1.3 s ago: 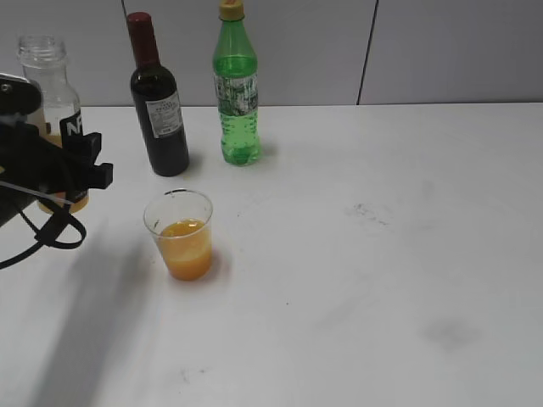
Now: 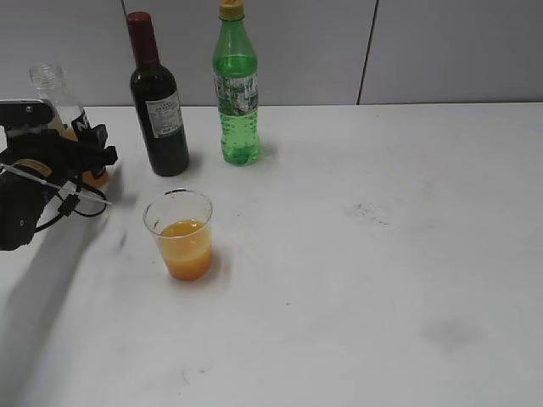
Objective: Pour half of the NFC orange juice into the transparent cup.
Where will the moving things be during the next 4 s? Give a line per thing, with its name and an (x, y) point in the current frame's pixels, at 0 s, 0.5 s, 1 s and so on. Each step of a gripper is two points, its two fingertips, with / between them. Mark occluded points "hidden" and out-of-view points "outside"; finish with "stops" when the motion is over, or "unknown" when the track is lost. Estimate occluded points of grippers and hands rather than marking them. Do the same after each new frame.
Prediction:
NFC orange juice bottle: (71, 130) (56, 128) stops
robot's left gripper: (67, 128)/(100, 129) (53, 124)/(87, 126) (23, 107)/(73, 109) outside/(43, 34) outside outside outside stops

